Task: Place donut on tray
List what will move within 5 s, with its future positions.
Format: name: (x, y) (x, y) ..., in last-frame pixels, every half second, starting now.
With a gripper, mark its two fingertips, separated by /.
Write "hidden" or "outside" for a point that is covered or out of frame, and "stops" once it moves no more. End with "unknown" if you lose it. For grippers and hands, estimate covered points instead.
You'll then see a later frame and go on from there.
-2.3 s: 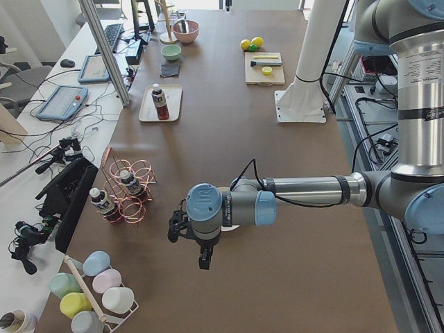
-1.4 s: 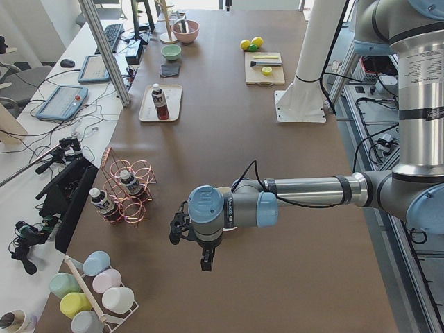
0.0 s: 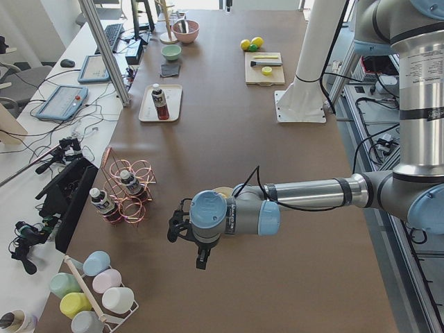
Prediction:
cream plate: (225, 208) (225, 208) (225, 208) (225, 208) (225, 208) (225, 208) (225, 208) (225, 208) (222, 200) (219, 188) (215, 175)
glazed donut: hidden hidden hidden hidden hidden (217, 203) (217, 203) (217, 203) (215, 196) (211, 185) (207, 173)
robot's left gripper: (203, 261)/(209, 234) (200, 256)/(207, 229) (196, 242)/(203, 217) (192, 233)/(200, 210) (197, 240)/(204, 219) (207, 234)/(214, 216) (211, 235)/(217, 219) (213, 233)/(216, 225) (214, 232)/(216, 226) (216, 223)/(216, 222) (210, 202)/(210, 201)
robot's right gripper: (227, 11)/(229, 6) (227, 11)/(228, 7) (227, 11)/(226, 8) (222, 18)/(223, 14) stops

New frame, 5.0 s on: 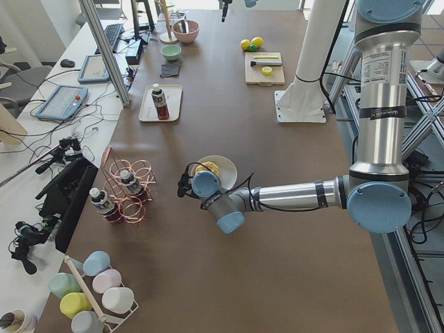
cream plate: (214, 174) (209, 140) (212, 114) (216, 88) (222, 76) (223, 67) stops
glazed donut: (207, 172) (201, 140) (206, 115) (212, 90) (220, 78) (220, 70) stops
robot's left gripper: (208, 198)/(209, 197) (204, 161)/(204, 161) (209, 127)/(209, 127) (220, 101)/(220, 101) (227, 87)/(227, 87) (227, 79)/(227, 78) stops
robot's right gripper: (221, 21)/(222, 17) (219, 24)/(219, 20) (214, 32)/(216, 29) (210, 38)/(213, 37) (212, 42)/(215, 40) (218, 47)/(221, 45) (225, 52)/(227, 50) (226, 54)/(228, 53) (227, 56)/(229, 55) stops

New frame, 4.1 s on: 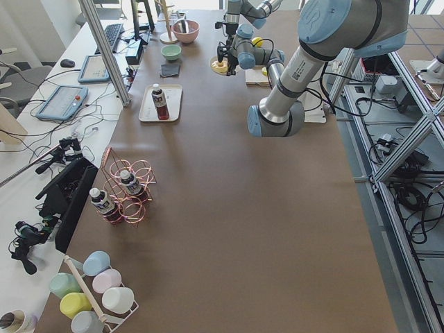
cream plate: (223, 65) (222, 65) (222, 65) (222, 65) (219, 63) (205, 65) (190, 68) (171, 77) (159, 85) (160, 90) (162, 94)
glazed donut: (220, 67) (220, 67) (219, 67) (219, 67) (217, 66) (202, 67) (186, 70) (166, 78) (154, 86) (155, 91) (156, 95)
robot's left gripper: (228, 76)/(228, 76) (228, 76)/(228, 76) (228, 76)/(228, 75) (229, 79)/(229, 75) (231, 88)/(232, 75) (229, 101)/(230, 87) (220, 116)/(222, 102) (214, 135)/(219, 119) (214, 139)/(218, 123) stops
robot's right gripper: (227, 56)/(229, 55) (228, 57)/(229, 57) (229, 57)/(229, 57) (229, 56)/(230, 56) (229, 55)/(230, 55) (222, 56)/(223, 56) (200, 65)/(200, 65) (179, 75)/(180, 75) (172, 84)/(172, 84) (174, 90)/(175, 90) (175, 86)/(184, 86)

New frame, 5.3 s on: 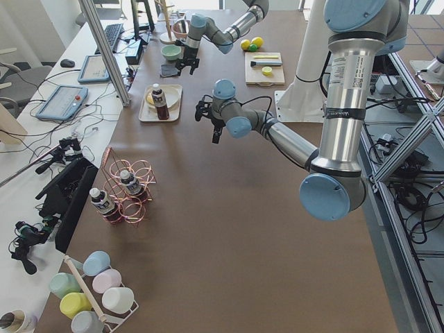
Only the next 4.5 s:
robot's left gripper: (215, 143)/(220, 127) (208, 164)/(214, 147) (195, 208)/(204, 188) (192, 236)/(202, 213) (198, 242)/(206, 217) (201, 247)/(208, 221) stops
robot's right gripper: (178, 73)/(189, 73) (194, 49)/(202, 46) (209, 26)/(212, 20) (218, 10)/(219, 3) (223, 8)/(224, 1) stops

